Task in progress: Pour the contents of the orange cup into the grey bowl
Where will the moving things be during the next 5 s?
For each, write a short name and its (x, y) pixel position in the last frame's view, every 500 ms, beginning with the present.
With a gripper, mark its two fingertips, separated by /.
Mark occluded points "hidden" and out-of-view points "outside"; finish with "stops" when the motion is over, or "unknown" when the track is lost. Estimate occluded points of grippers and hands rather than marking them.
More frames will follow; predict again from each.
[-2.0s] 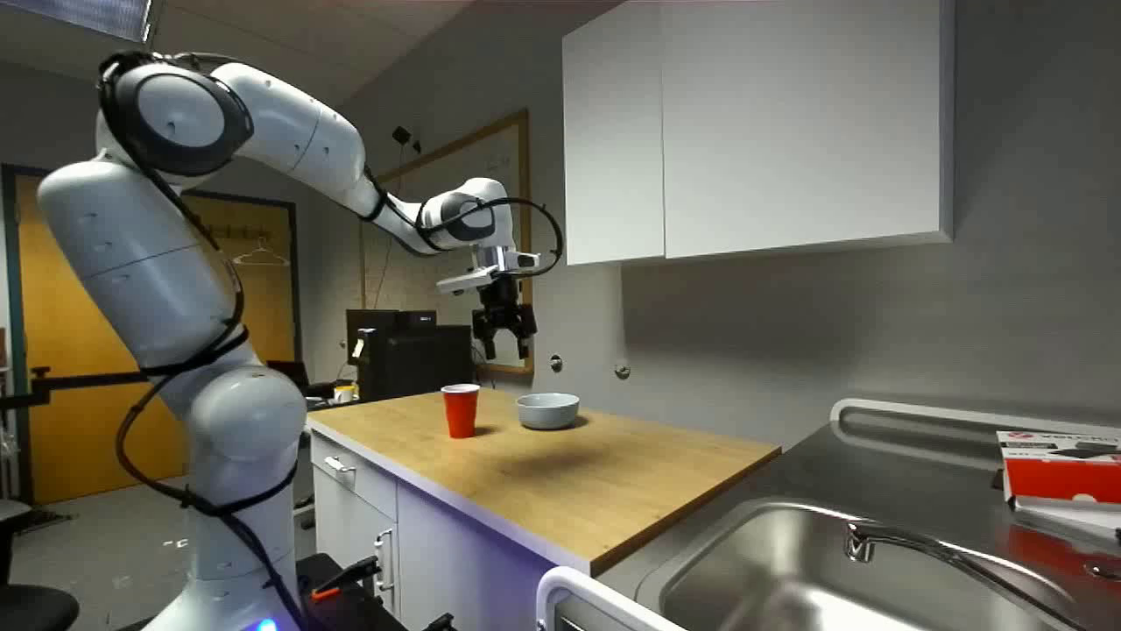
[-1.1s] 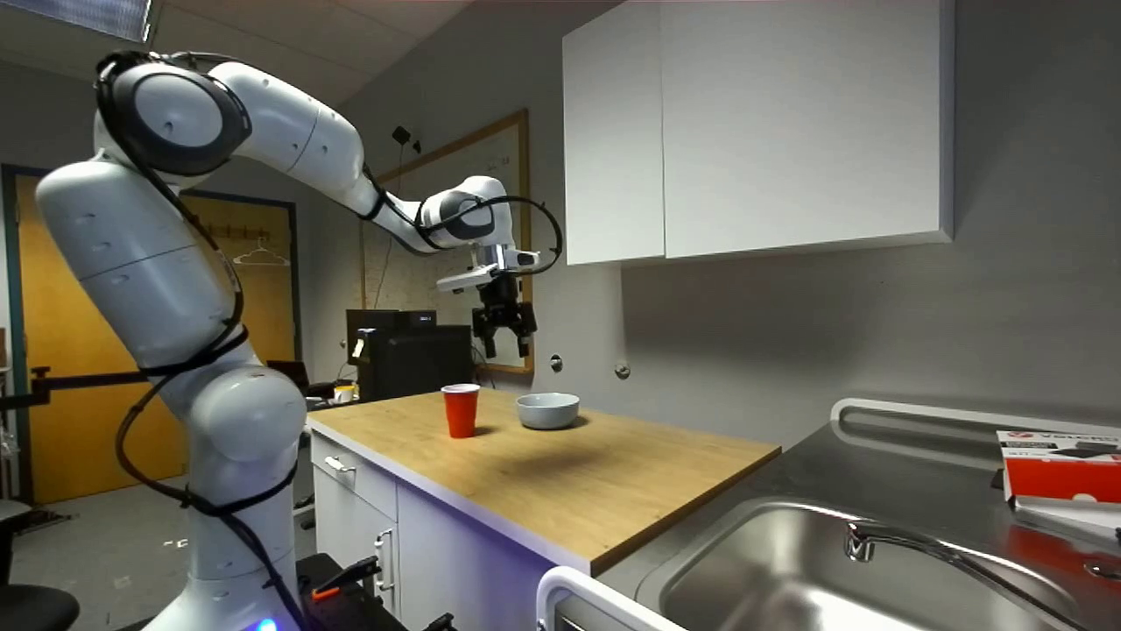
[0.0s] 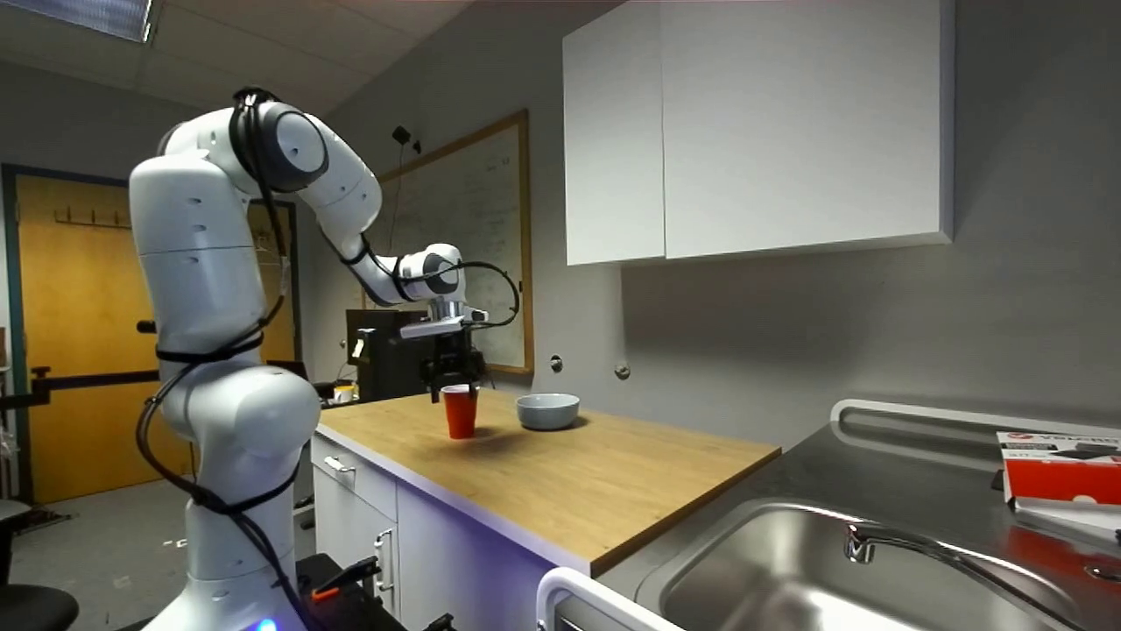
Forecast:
gripper: (474, 397)/(440, 401) (465, 395)/(430, 405) (459, 388)/(426, 401) (457, 396)/(423, 409) (456, 406)/(434, 414) (453, 409)/(450, 409) (461, 403)/(458, 404) (465, 400)/(462, 401) (457, 387)/(454, 388) (466, 356)/(463, 357) (481, 355)/(467, 359)

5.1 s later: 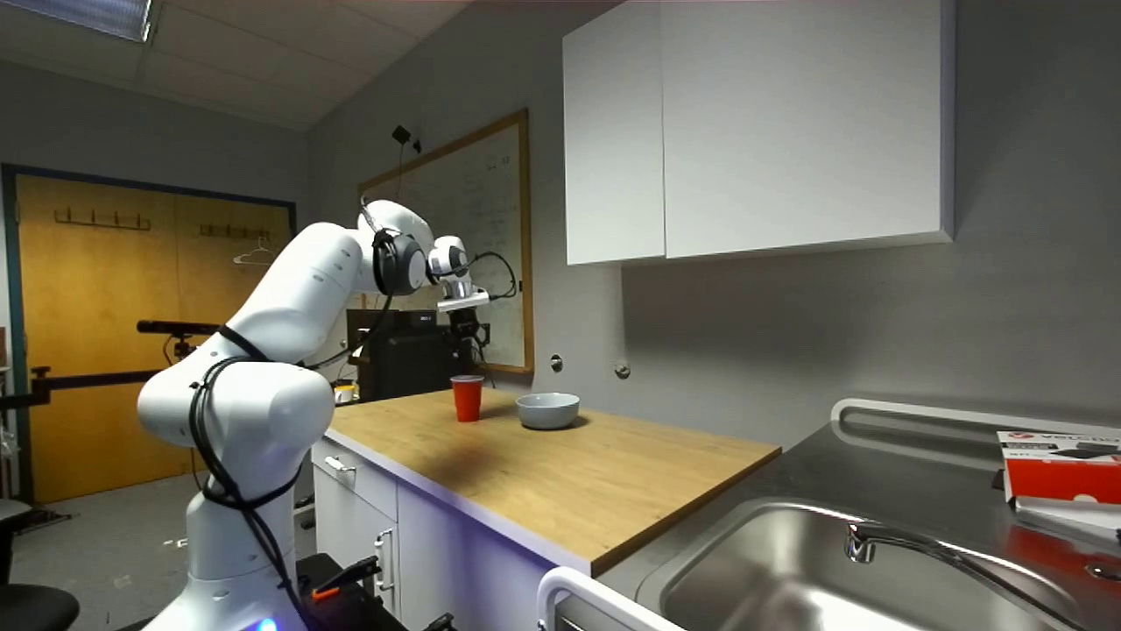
orange plastic cup: (468, 398) (468, 398) (468, 398) (468, 398) (469, 399) (471, 395) (477, 375) (492, 364) (513, 359) stops
gripper: (482, 359)/(463, 363) (471, 370)/(440, 373) (459, 386)/(428, 387) (459, 399)/(438, 398) (455, 399)/(453, 399) (459, 398)/(457, 398) (466, 378)/(464, 379) (473, 353)/(472, 353) (503, 354)/(501, 354) stops

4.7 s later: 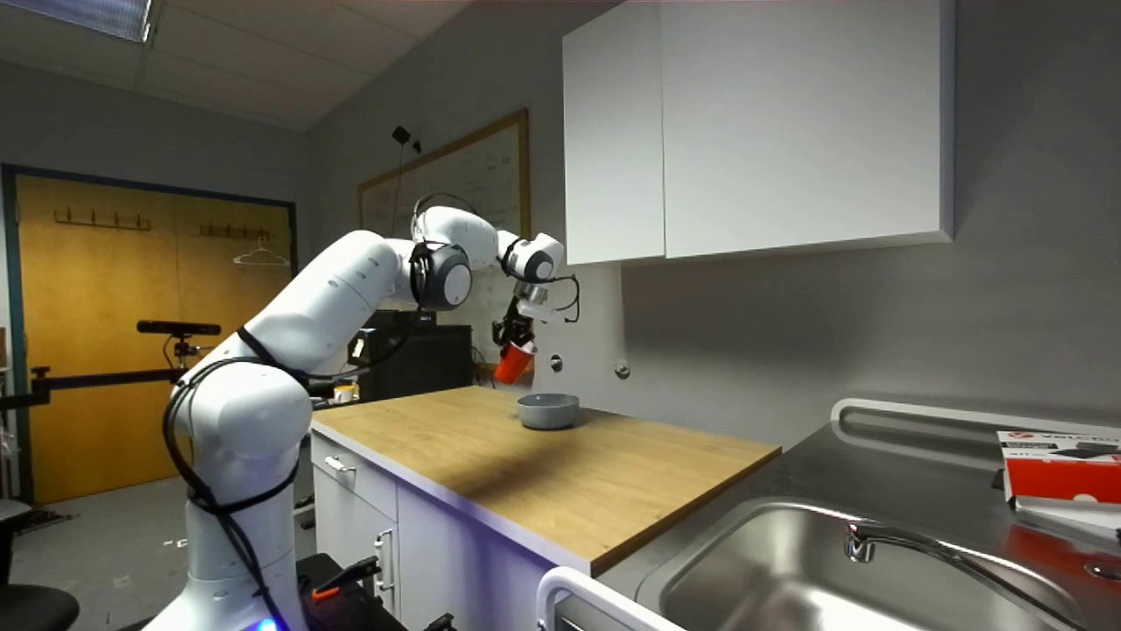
orange plastic cup: (513, 361) (511, 360) (508, 360) (507, 357) (510, 351) (513, 345) (517, 339) (522, 339) stops
gripper: (503, 358)/(502, 358) (504, 361)/(502, 360) (498, 357)/(497, 356) (500, 350)/(499, 349) (505, 342)/(503, 341) (504, 339)/(503, 338) (512, 330)/(510, 329) (516, 329)/(515, 328) stops

